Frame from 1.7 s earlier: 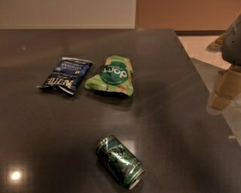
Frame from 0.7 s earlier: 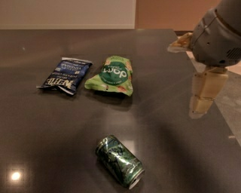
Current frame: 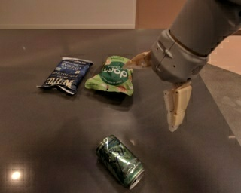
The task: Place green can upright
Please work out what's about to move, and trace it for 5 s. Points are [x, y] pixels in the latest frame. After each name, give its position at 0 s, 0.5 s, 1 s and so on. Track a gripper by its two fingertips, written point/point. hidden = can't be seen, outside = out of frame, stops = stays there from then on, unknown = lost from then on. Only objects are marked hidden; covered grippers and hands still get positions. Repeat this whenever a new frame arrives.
green can: [120, 162] [120, 162] [120, 162] [120, 162] [120, 162] [120, 162] [120, 162] [123, 159] [124, 154] [121, 145] [114, 128]
robot gripper: [124, 67]/[172, 131] [109, 91]/[170, 148] [98, 113]/[169, 155] [91, 135]/[167, 156] [88, 156]/[166, 154] [92, 169]/[161, 152] [96, 182]/[156, 149] [111, 178]/[145, 151] [115, 170]/[140, 150] [109, 159]/[136, 145] [98, 137]/[130, 131]

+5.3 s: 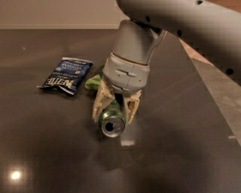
green can: [113, 118] [111, 100] [111, 92] [113, 92] [118, 98] [123, 103] [122, 104] [122, 105] [121, 108] [120, 112] [118, 118]
robot gripper: [95, 121]/[128, 125] [95, 96]/[122, 114] [97, 86]/[120, 109] [101, 85]/[119, 108] [106, 89]/[118, 108] [111, 94]/[117, 109] [112, 94]/[115, 107] [115, 93]/[117, 110] [116, 96]/[117, 115] [115, 100]/[116, 121] [113, 105]/[115, 127]

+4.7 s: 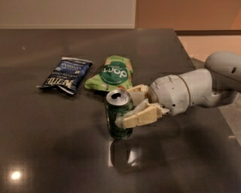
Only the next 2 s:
green can: [119, 114] [117, 119] [116, 122] stops
robot gripper: [114, 102]/[116, 123] [112, 107]/[114, 129] [111, 109]/[114, 131] stops

